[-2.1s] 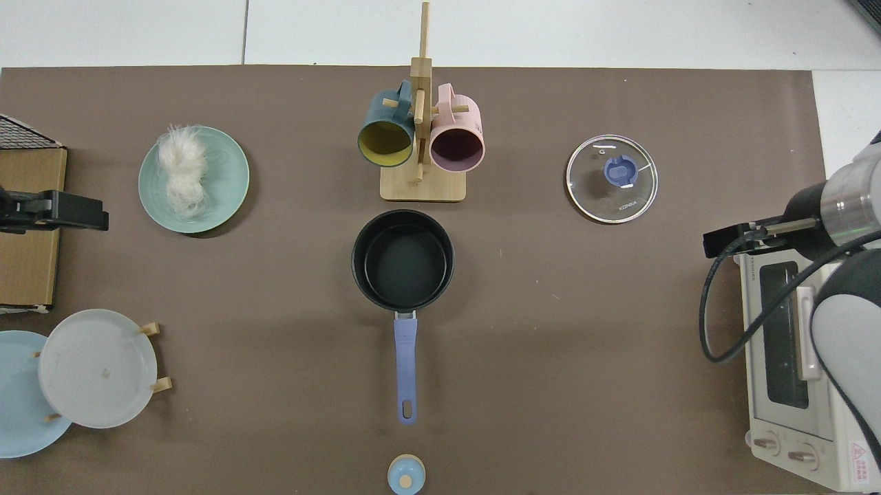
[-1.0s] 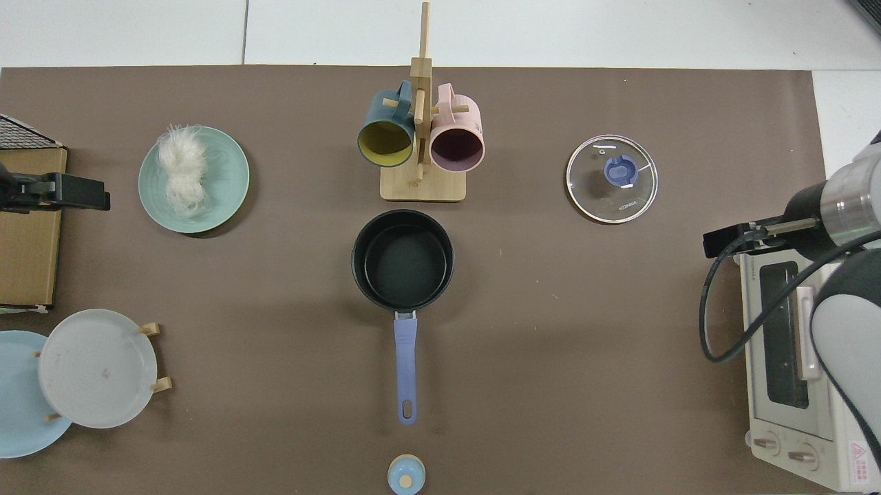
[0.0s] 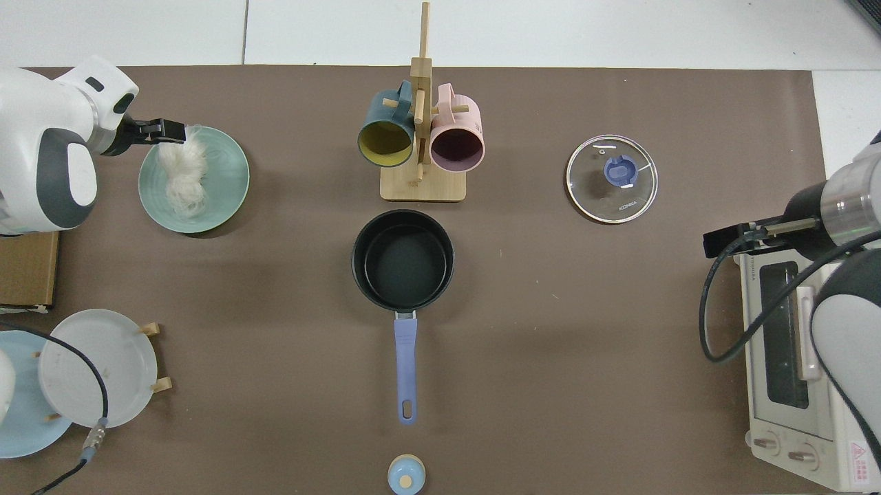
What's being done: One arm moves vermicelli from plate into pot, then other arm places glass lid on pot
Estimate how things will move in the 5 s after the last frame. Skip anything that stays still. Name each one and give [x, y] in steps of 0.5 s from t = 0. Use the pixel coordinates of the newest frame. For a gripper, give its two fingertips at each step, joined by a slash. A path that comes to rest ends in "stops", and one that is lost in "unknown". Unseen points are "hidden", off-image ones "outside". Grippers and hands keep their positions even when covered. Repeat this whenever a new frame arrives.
white vermicelli bundle: [183, 170] [183, 170] [184, 176] [195, 183] [236, 181] [330, 217] [396, 256] [406, 267] [407, 257] stops
robot's left gripper: [180, 138]/[128, 142] [199, 140]/[151, 146] [206, 155]/[168, 159] [206, 155]/[184, 160] [224, 138]/[202, 146] [349, 182]/[326, 192] [405, 223]/[385, 231] [408, 234]/[384, 243] [386, 196]/[333, 218] [194, 158]/[123, 176] [83, 169]/[1, 180]
robot's right gripper: [783, 241]/[712, 251] [788, 214]/[717, 223] [713, 144]/[653, 149] [669, 135]/[615, 140] [657, 139]/[605, 143] [650, 147]/[600, 151] [642, 157]/[594, 162] [643, 165]/[596, 170] [642, 167]/[595, 171] [645, 167]/[599, 172] [633, 171]/[606, 173]

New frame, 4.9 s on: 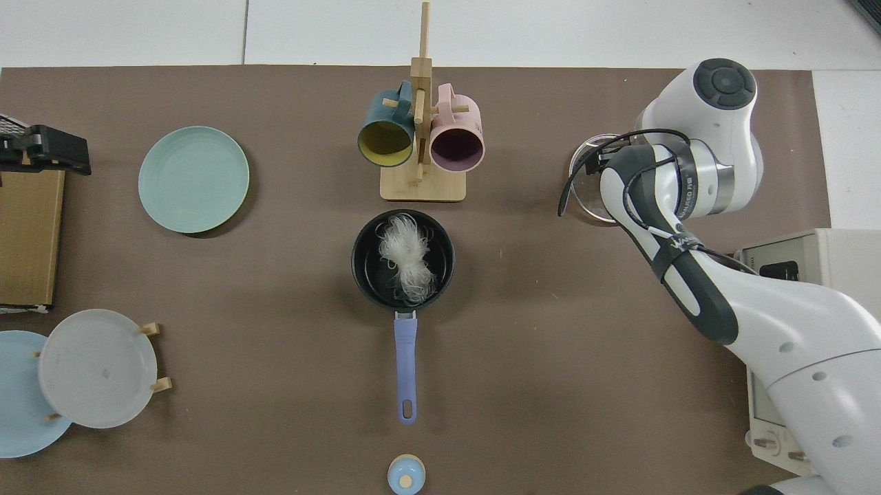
glass lid with blue knob: [613, 179] [616, 171] [580, 190] [491, 236] [427, 255] [409, 257] [403, 257] stops
robot's left gripper: [86, 167]/[3, 179] [92, 173]/[10, 183] [110, 189]/[33, 198] [111, 203]/[34, 209] stops
robot's right gripper: [634, 170]/[606, 173] [632, 164]/[610, 166] [612, 177]/[586, 177] [518, 232]/[490, 229] [459, 268]/[433, 265] [427, 270]/[402, 266] [422, 260]/[398, 256] [419, 258]/[395, 254] [415, 254]/[391, 250] [415, 254]/[391, 250] [428, 252]/[376, 244]

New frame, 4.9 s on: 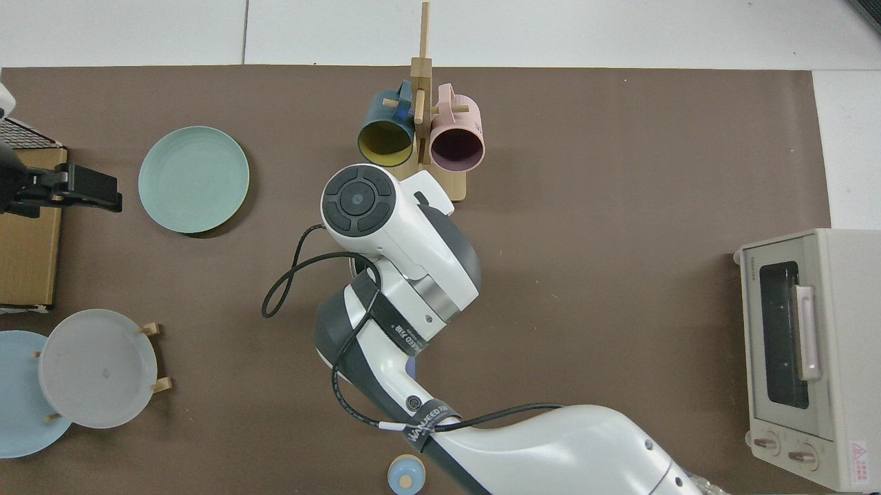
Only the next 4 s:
robot's right gripper: [425, 252]/[379, 245] [442, 243]/[386, 232] [529, 209]/[457, 204] [691, 178]/[617, 176] [748, 204]/[678, 205] [747, 213]/[680, 214] [769, 214]/[702, 211] [774, 220]/[706, 216] [792, 219]/[720, 215]

